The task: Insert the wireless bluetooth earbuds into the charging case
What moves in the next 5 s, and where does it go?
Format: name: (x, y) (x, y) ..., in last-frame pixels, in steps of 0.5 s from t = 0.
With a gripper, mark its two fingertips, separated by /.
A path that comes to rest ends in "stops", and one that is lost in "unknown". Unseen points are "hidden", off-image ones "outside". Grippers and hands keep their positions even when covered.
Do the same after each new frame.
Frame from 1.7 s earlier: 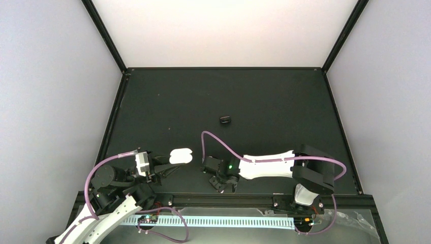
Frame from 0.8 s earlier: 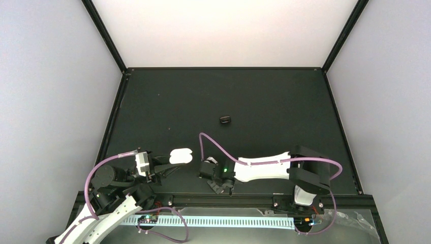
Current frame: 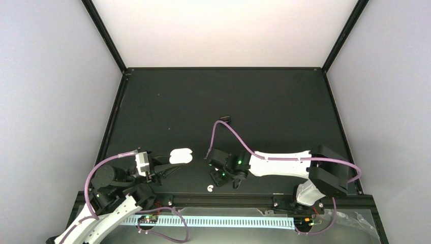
white earbud: (210, 188) (210, 188) hidden hidden (218, 183) (218, 183) hidden hidden hidden hidden hidden
right gripper: (216, 185)/(221, 187) (205, 188)/(213, 187) (207, 189)/(213, 191) (215, 187)/(221, 189) (216, 181)/(222, 187) (210, 188)/(219, 186) (211, 189)/(219, 187) (213, 189)/(220, 187) (219, 189)/(223, 188) stops

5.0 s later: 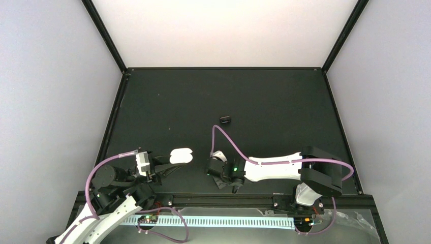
white charging case: (181, 156) (181, 156) (181, 155) (200, 152) (213, 157) (213, 158) (212, 159) (212, 160) (211, 160) stops
white earbud: hidden hidden hidden (249, 155) (226, 160) (214, 158) (211, 158) (209, 158) hidden hidden hidden
left gripper: (180, 156)/(181, 165) (180, 156)/(181, 165) (180, 155)/(181, 164) (199, 152)/(199, 162) (212, 156)/(209, 165) (212, 156)/(209, 166) (212, 157)/(209, 167) (212, 158)/(209, 168) (211, 158)/(208, 168) (210, 155)/(207, 165) (208, 156)/(206, 166)
right gripper: (220, 188)/(224, 187) (220, 188)/(224, 187) (229, 177)/(234, 179) (251, 152)/(252, 156) (226, 156)/(227, 160) (215, 157)/(216, 161) (211, 156)/(213, 160) (208, 156)/(210, 160) (206, 156)/(208, 160) (205, 156)/(210, 163) (209, 149)/(217, 159)

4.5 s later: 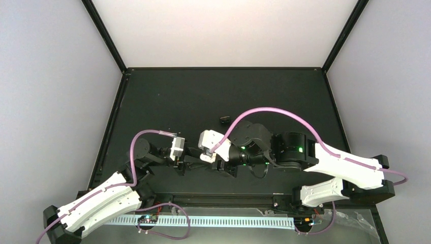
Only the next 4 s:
white charging case: (209, 156) (209, 157) (208, 158) (206, 160) (207, 158) (211, 141) (208, 140) stops
left gripper: (209, 154)/(207, 165) (208, 156)/(206, 166) (207, 157)/(205, 167) (207, 158)/(205, 167) (207, 155)/(205, 164) (209, 139)/(211, 147) (208, 135)/(210, 143) (207, 130)/(210, 139) (189, 128)/(192, 136)
right gripper: (205, 156)/(210, 163) (209, 149)/(217, 159) (213, 142)/(224, 154) (209, 152)/(224, 161) (212, 151)/(228, 159) (234, 133)/(242, 143) (241, 143)/(250, 155) (247, 139)/(255, 153) (257, 133)/(263, 148)

